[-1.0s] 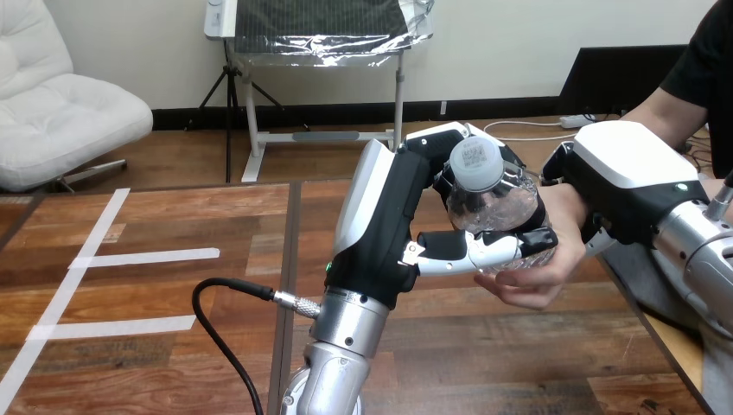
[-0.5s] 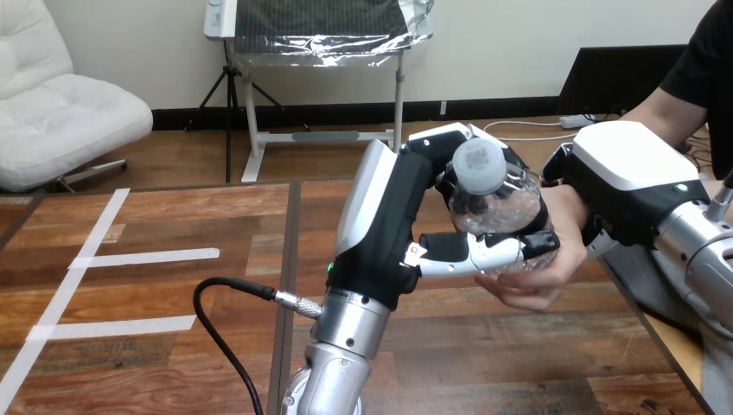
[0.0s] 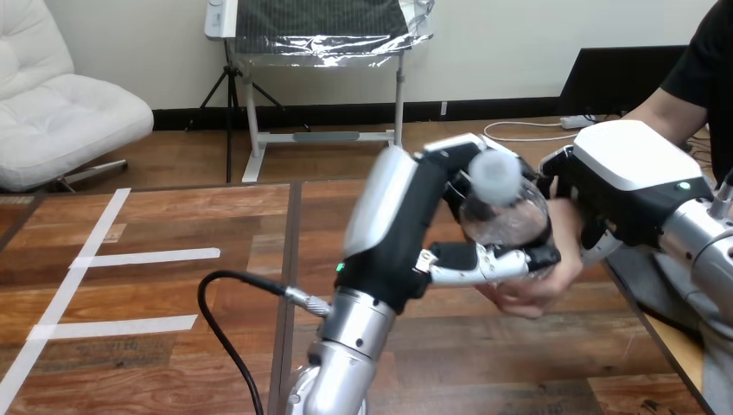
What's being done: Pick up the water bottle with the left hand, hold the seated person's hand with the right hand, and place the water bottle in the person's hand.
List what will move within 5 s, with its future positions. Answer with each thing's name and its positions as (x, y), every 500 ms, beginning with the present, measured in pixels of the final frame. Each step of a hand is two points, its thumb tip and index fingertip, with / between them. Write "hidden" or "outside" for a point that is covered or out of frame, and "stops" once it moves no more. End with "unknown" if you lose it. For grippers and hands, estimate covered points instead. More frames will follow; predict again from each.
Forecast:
clear plastic water bottle: (508, 232) (511, 231) (509, 229) (504, 228) (499, 230) (491, 239) (492, 242) (507, 236) (512, 237) (513, 233) (517, 229)
left robot hand: (558, 256)/(534, 178) (586, 258)/(545, 136) (600, 253)/(542, 108) (598, 246)/(544, 105) (594, 243)/(546, 108) (592, 241)/(546, 108) (590, 241)/(546, 107) (592, 241)/(546, 107) (594, 240)/(549, 105) (590, 240)/(547, 105) (570, 240)/(526, 108)
right robot hand: (569, 266)/(541, 174) (573, 269)/(536, 160) (567, 275)/(527, 150) (554, 280)/(522, 146) (551, 281)/(522, 151) (555, 285)/(523, 163) (557, 286)/(523, 169) (555, 283)/(521, 169) (556, 284)/(522, 170) (556, 283)/(523, 169) (541, 264)/(521, 154)
human hand on the right: (538, 214)/(479, 283) (538, 222)/(480, 284) (532, 227)/(471, 274) (520, 232)/(456, 259) (513, 234)/(455, 262) (508, 241)/(459, 281) (510, 248)/(467, 292) (522, 253)/(480, 290) (528, 253)/(487, 288) (529, 252)/(490, 285) (534, 251)/(493, 275)

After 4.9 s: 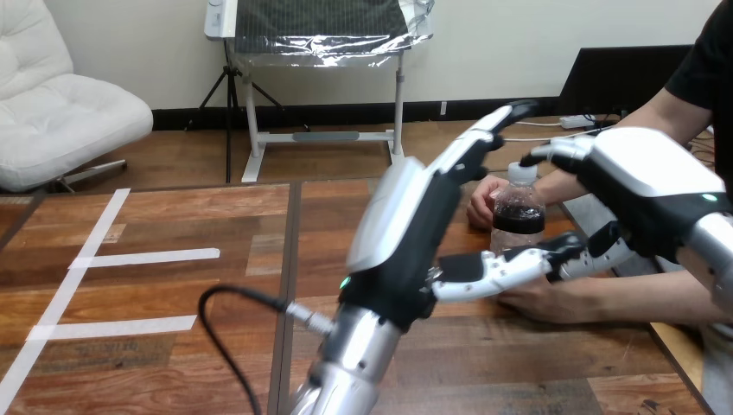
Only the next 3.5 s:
left robot hand: (582, 242)/(538, 105) (523, 231)/(479, 117) (469, 237)/(429, 134) (417, 246)/(381, 153) (365, 256)/(333, 172) (343, 261)/(311, 182) (333, 263)/(301, 187) (331, 263)/(299, 188)
right robot hand: (547, 274)/(521, 162) (513, 223)/(518, 125) (512, 200)/(513, 118) (519, 183)/(507, 117) (526, 166)/(502, 117) (522, 172)/(494, 127) (520, 179)/(489, 135) (521, 179)/(490, 134)
human hand on the right: (533, 251)/(493, 276) (537, 252)/(493, 269) (538, 251)/(491, 266) (538, 249)/(489, 264) stops

